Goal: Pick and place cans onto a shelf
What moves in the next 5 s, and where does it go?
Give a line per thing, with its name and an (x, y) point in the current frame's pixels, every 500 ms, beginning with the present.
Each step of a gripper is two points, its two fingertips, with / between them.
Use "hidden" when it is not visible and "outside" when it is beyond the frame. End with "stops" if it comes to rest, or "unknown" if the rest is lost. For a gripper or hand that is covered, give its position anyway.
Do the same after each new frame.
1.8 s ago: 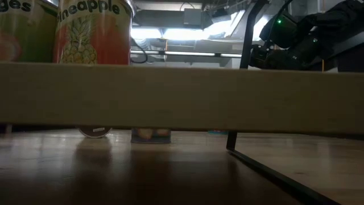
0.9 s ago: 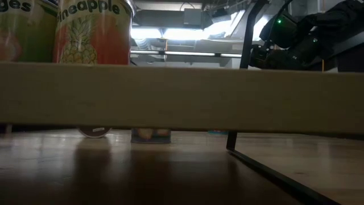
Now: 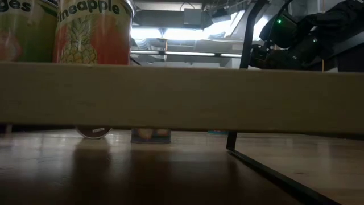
tomatoes can: (94, 120) (92, 120) (91, 120) (98, 118) (104, 117) (108, 116) hidden hidden hidden hidden hidden
left gripper: (76, 117)/(114, 117) (72, 118)/(111, 118) (72, 118)/(110, 118) (79, 115)/(116, 115) (86, 113)/(123, 113) (95, 111)/(130, 111) (108, 108)/(141, 108) (121, 105)/(151, 105) (134, 108)/(162, 108) (135, 112)/(163, 112) (129, 106)/(164, 106)

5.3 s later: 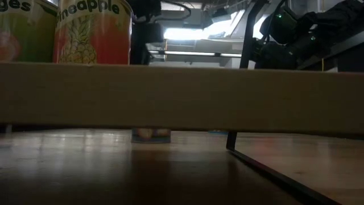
left gripper: (124, 96)/(160, 96) (88, 71)/(125, 71) outside outside outside outside outside outside outside outside outside
right gripper: (248, 95)/(265, 97) (219, 81)/(239, 85) (193, 85)/(212, 89) (167, 90)/(186, 94) (145, 95)/(165, 98) (145, 100)/(164, 103) (144, 102)/(164, 105) (145, 104)/(164, 106) (142, 112)/(158, 114) (151, 91)/(166, 94) (160, 71)/(174, 75)

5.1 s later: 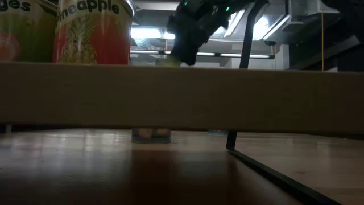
tomatoes can: (168, 76) (185, 26) (182, 9) (178, 16) (174, 24) (170, 34) (167, 43) (164, 44) (169, 39) stops
right gripper: (162, 67)/(175, 71) (179, 11)/(195, 18) outside outside outside outside (158, 24)/(183, 33) (156, 25)/(181, 34) (159, 18)/(191, 28) outside outside

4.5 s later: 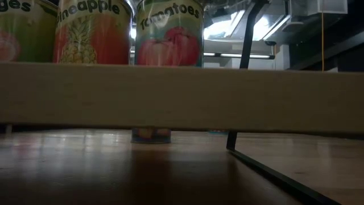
right gripper: outside outside outside (222, 54)/(241, 43) (213, 90)/(236, 89) (207, 102)/(232, 102) (205, 108)/(231, 108) (205, 114)/(231, 114) (206, 118)/(229, 118) (206, 118)/(228, 118) (201, 100)/(223, 100)

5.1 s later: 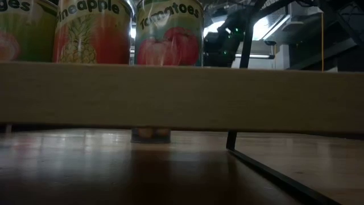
blue cherries can: hidden hidden hidden hidden (11, 1) (23, 6) (33, 9) (42, 12) (56, 14) (64, 14) (64, 14)
right gripper: (199, 96)/(222, 96) (166, 46)/(192, 47) outside outside outside outside outside outside outside outside outside

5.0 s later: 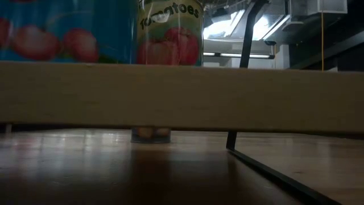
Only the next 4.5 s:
blue cherries can: (64, 14) (64, 14) (50, 14) (27, 16) stops

